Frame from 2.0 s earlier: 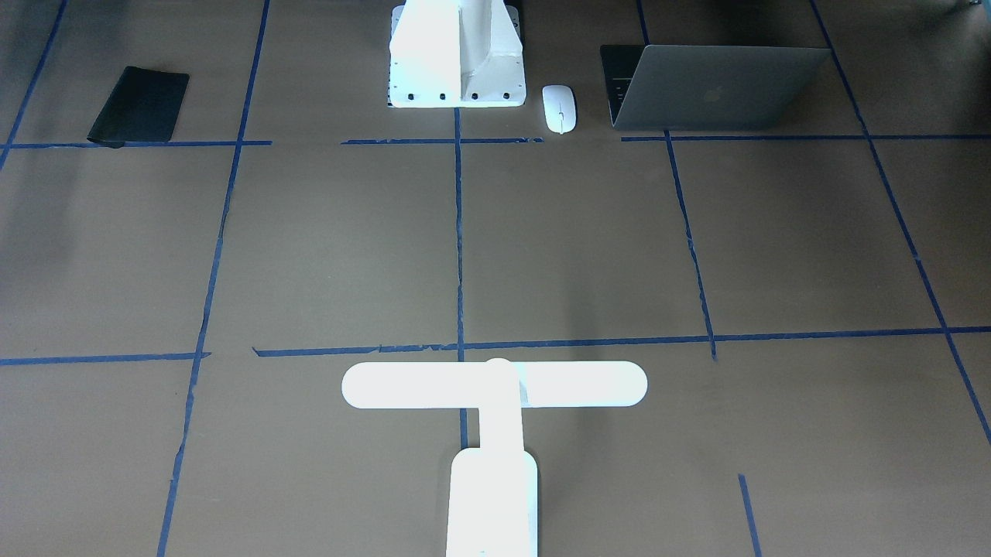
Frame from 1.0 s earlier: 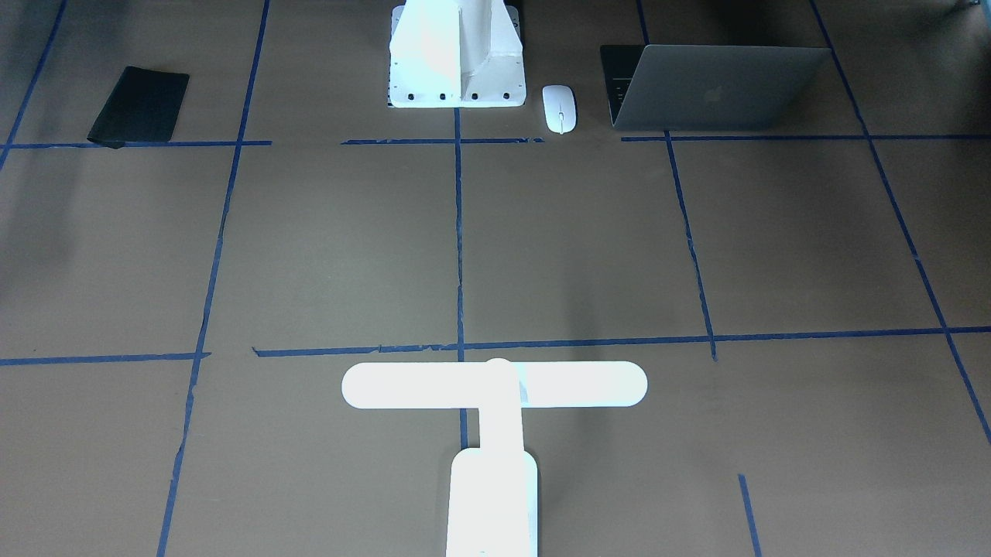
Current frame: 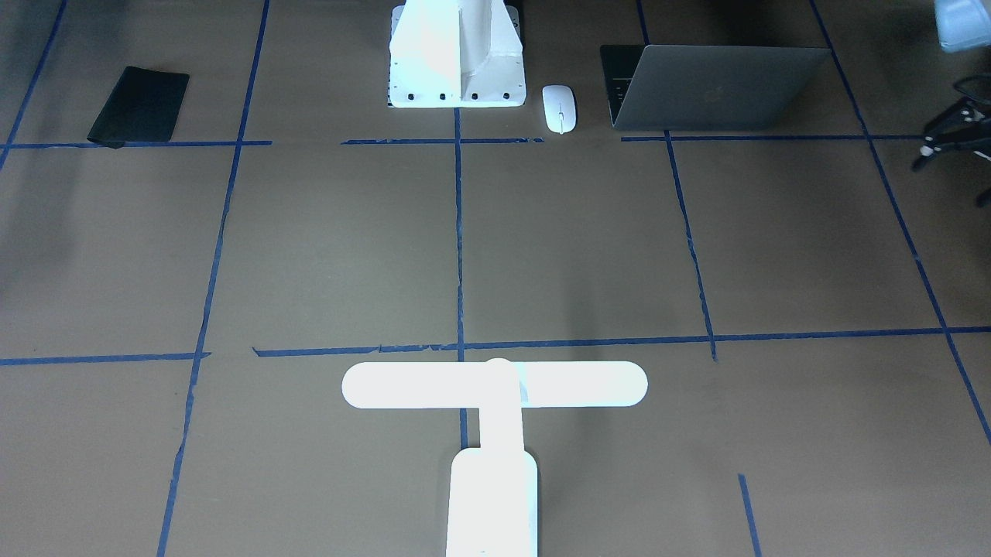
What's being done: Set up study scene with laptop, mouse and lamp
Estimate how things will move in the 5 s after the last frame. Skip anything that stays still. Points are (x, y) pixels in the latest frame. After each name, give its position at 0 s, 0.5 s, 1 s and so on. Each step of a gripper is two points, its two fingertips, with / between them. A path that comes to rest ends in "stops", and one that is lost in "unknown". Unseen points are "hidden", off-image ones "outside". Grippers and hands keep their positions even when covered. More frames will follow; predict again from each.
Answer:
grey open laptop: (708, 87) (708, 87) (708, 87) (708, 87) (708, 87) (708, 87) (708, 88) (718, 122) (721, 160) (695, 211) (642, 264)
robot's left gripper: (982, 203)/(922, 171) (859, 146)/(817, 101) (773, 90)/(749, 39) (747, 70)/(734, 18) (736, 82)/(725, 36) (723, 75)/(722, 68) (735, 80)/(734, 77) (754, 102)/(753, 99) (750, 137)/(749, 134) (714, 201)/(713, 198) (653, 295)/(653, 291)

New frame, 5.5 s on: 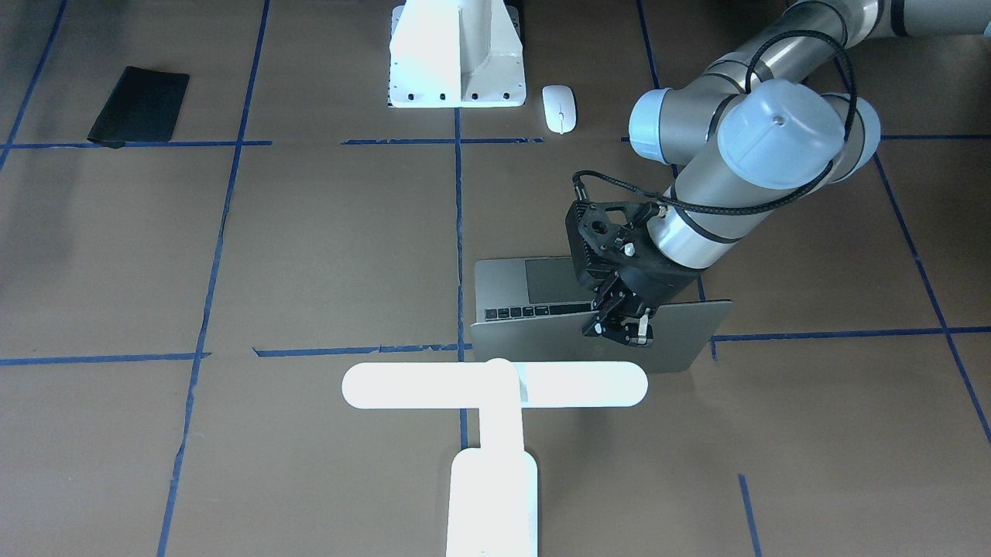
robot's left gripper: (590, 335)/(589, 331) (591, 346)/(587, 332) (632, 358)/(612, 307) (739, 303)/(703, 242) (816, 213)/(763, 174) (855, 163)/(798, 144) stops
robot's right gripper: outside outside outside outside outside outside (55, 138)/(3, 143) (97, 135)/(48, 137) (115, 141)/(67, 141) (114, 140)/(71, 142) (118, 141)/(99, 141)

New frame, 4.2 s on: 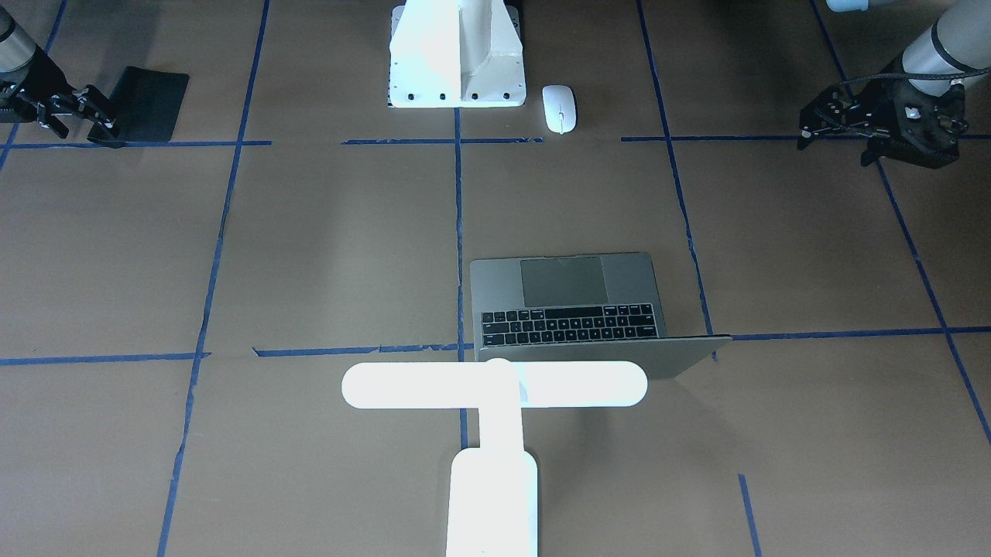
black mouse pad: (141, 105) (146, 104) (152, 103) (176, 112) (211, 127) (279, 192) (351, 269) (391, 310) (417, 330) stops
robot's left gripper: (862, 163)/(802, 148) (861, 161)/(802, 145) (861, 161)/(802, 145) (862, 161)/(803, 145) (862, 161)/(803, 146) (862, 161)/(803, 145) (861, 161)/(802, 145) (858, 160)/(799, 144) (856, 159)/(797, 143) (849, 161)/(789, 143) (813, 165)/(754, 145)
robot's right gripper: (114, 142)/(67, 142) (116, 140)/(78, 141) (120, 140)/(108, 140) (137, 134)/(136, 134) (178, 158)/(178, 158) (242, 219)/(242, 219) (319, 301)/(318, 301) (358, 358)/(357, 358) (384, 366)/(380, 365) (375, 352)/(322, 344) (248, 293)/(179, 296)

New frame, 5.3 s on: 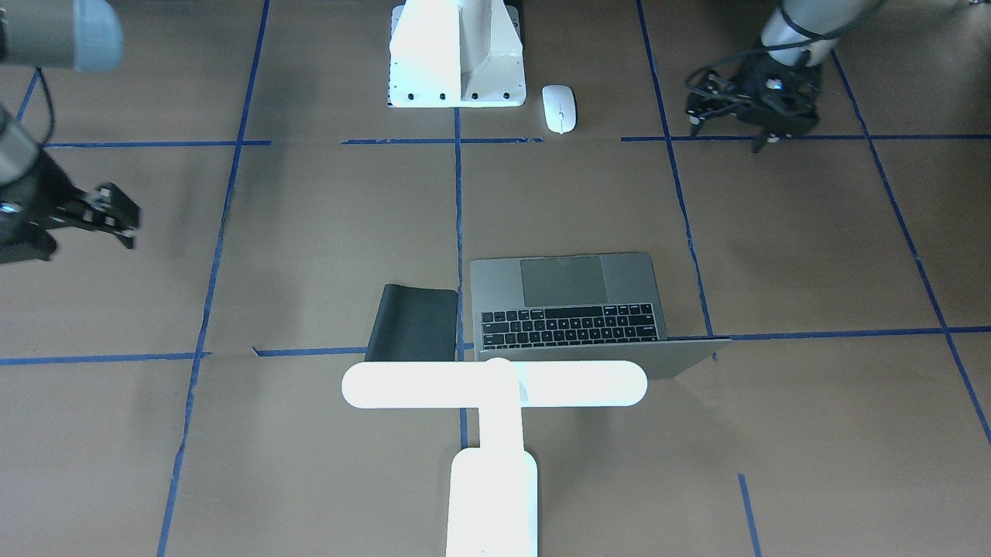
white computer mouse: (559, 108) (559, 108) (559, 108) (559, 108) (559, 108) (559, 108) (559, 107) (546, 114) (511, 140) (460, 208) (406, 292)
robot's left gripper: (752, 151)/(695, 137) (668, 113)/(615, 106) (617, 91)/(569, 86) (589, 100)/(543, 98) (582, 106)/(537, 105) (579, 109)/(538, 108) (570, 110)/(541, 109) (562, 114)/(531, 112) (530, 137)/(497, 134) (474, 196)/(438, 193) (424, 283)/(385, 283)
robot's right gripper: (131, 249)/(54, 261) outside outside outside stops

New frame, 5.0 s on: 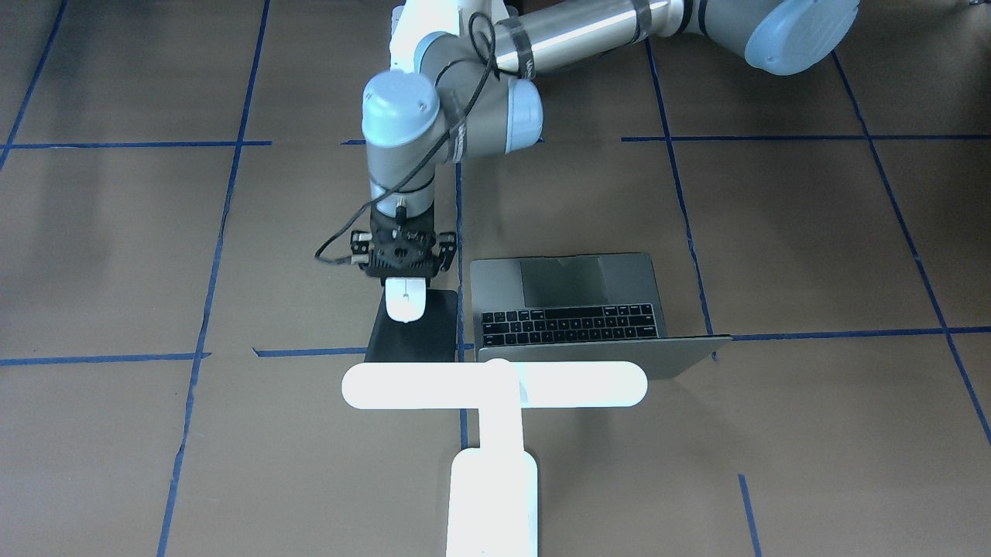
white computer mouse: (406, 292) (405, 337) stops
robot's left gripper: (424, 283)/(385, 283) (425, 337)/(385, 338) (432, 340)/(376, 340) (430, 332)/(370, 329) (486, 291)/(428, 284) (570, 225)/(512, 212) (711, 206)/(650, 187) (894, 201)/(828, 179) outside/(940, 150) outside outside

